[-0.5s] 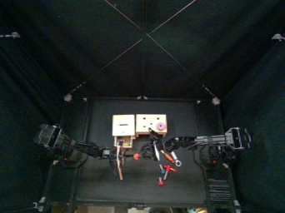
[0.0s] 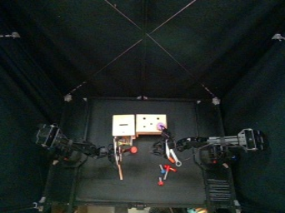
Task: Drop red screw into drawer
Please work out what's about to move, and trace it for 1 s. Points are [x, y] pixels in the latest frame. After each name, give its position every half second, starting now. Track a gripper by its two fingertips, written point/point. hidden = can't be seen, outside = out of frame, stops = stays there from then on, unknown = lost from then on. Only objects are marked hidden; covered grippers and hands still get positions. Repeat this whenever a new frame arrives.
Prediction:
red screw: [133, 150] [127, 145] [126, 140]
left gripper: [132, 149]/[132, 151] [126, 145]/[126, 147] [125, 139]/[125, 145]

